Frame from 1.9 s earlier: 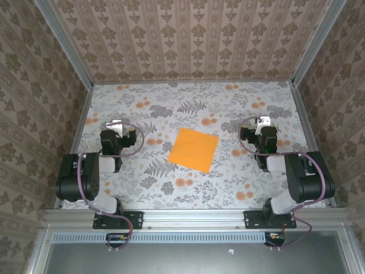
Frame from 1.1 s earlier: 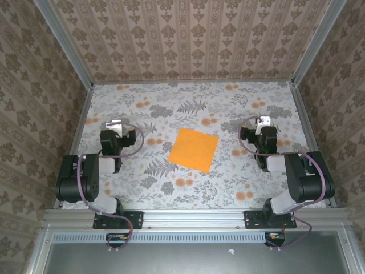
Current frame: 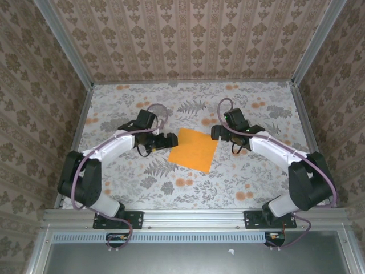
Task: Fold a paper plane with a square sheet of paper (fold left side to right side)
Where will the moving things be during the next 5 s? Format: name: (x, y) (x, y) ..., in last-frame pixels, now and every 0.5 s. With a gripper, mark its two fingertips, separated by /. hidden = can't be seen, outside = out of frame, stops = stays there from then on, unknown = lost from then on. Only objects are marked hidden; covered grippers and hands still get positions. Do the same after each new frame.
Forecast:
orange square paper: (193, 150) (193, 150) (193, 150) (194, 150) (194, 148) (194, 141) (199, 123) (193, 118) (196, 122) (195, 140) (197, 145)
robot's left gripper: (160, 148)/(176, 145) (172, 155)/(186, 153) (175, 158)/(187, 156) (175, 158)/(186, 157) (177, 156)/(187, 155) (155, 135)/(166, 130) (157, 109)/(165, 113) (178, 102)/(179, 112) (180, 110)/(180, 110) (180, 140)/(181, 140) (180, 145)/(180, 145)
robot's right gripper: (216, 133)/(235, 134) (215, 138)/(234, 139) (207, 137)/(226, 138) (202, 139)/(220, 139) (195, 144)/(207, 143) (195, 138)/(198, 138) (195, 119)/(196, 118) (197, 118)/(197, 115) (204, 114)/(213, 107) (212, 127)/(225, 127) (208, 144)/(208, 144)

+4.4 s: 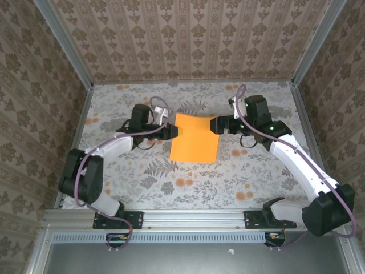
orange square paper: (195, 139) (197, 144) (198, 149) (200, 154) stops
robot's left gripper: (181, 132)/(181, 132) (180, 146)/(180, 146) (179, 145)/(182, 144) (193, 141)/(198, 138) (196, 143)/(199, 141) (197, 142)/(199, 140) (187, 143)/(194, 140) (189, 152)/(197, 151) stops
robot's right gripper: (211, 124)/(227, 122) (210, 141)/(211, 142) (206, 148)/(207, 148) (205, 147)/(206, 148) (207, 137)/(214, 140) (202, 145)/(203, 146) (207, 146)/(207, 146) (210, 148)/(210, 148) (216, 140)/(224, 143) (220, 139)/(229, 144) (218, 143)/(223, 145)

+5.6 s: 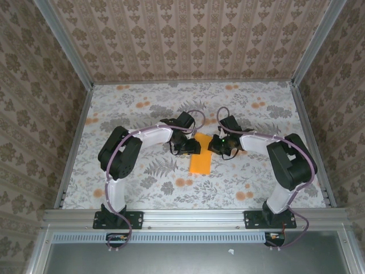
robot's left gripper: (189, 154)/(197, 154) (189, 154)/(198, 154) (185, 145)/(194, 144) (188, 153)/(197, 152) (189, 156)/(197, 155) (189, 156)/(197, 155) (189, 156)/(197, 156) (189, 156)/(197, 156) (189, 156)/(197, 156) (187, 150)/(196, 149) (201, 148)/(202, 148)
robot's right gripper: (209, 150)/(209, 150) (208, 151)/(208, 151) (208, 151)/(208, 151) (208, 151)/(208, 151) (207, 151)/(208, 152) (211, 143)/(214, 144) (215, 143)/(218, 145) (212, 148)/(213, 148) (207, 151)/(208, 152) stops

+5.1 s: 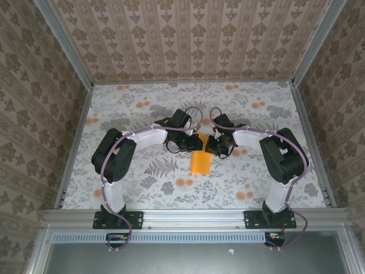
robot's left gripper: (201, 150)/(202, 150) (195, 158)/(197, 158) (190, 158)/(190, 158) (195, 152)/(196, 152) (194, 158)/(196, 158) (194, 158)/(195, 158) (194, 158)/(196, 158) (193, 163)/(194, 163) (193, 173)/(194, 173) (189, 155)/(191, 155) (196, 155)/(197, 155)
robot's right gripper: (207, 153)/(208, 153) (207, 153)/(208, 153) (206, 153)/(208, 153) (206, 153)/(208, 153) (206, 153)/(207, 153) (200, 143)/(202, 144) (197, 143)/(198, 143) stops

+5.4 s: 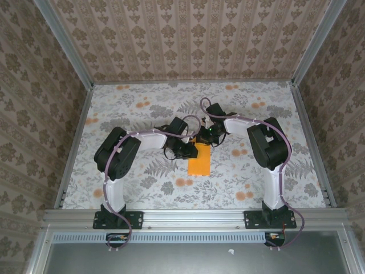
robot's left gripper: (196, 158)/(197, 158) (196, 159)/(197, 159) (198, 159)/(198, 159) (198, 159)/(199, 158) (196, 150)/(198, 150) (197, 150)/(198, 150) (193, 141)/(195, 140) (193, 137)/(194, 136) (185, 130)/(187, 130) (194, 146)/(195, 145) (194, 148)/(195, 147)
robot's right gripper: (197, 143)/(198, 143) (203, 134)/(207, 135) (204, 161)/(205, 161) (207, 166)/(208, 167) (208, 166)/(208, 166) (209, 166)/(210, 166) (210, 166)/(210, 166) (210, 166)/(210, 166) (207, 164)/(209, 164) (211, 150)/(219, 152) (210, 157)/(218, 160)

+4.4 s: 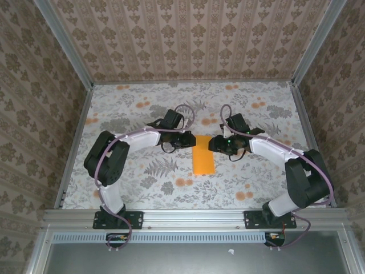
robot's left gripper: (193, 145)/(195, 144) (194, 148)/(195, 147) (193, 147)/(195, 147) (194, 147)/(195, 147) (193, 149)/(194, 149) (193, 149)/(195, 149) (185, 139)/(192, 138) (188, 158)/(198, 164) (202, 159)/(214, 174) (202, 160)/(208, 168) (203, 162)/(203, 162)
robot's right gripper: (209, 148)/(217, 150) (210, 155)/(218, 158) (209, 161)/(216, 165) (208, 163)/(215, 166) (208, 162)/(215, 165) (206, 162)/(212, 165) (202, 155)/(206, 158) (200, 147)/(204, 150) stops

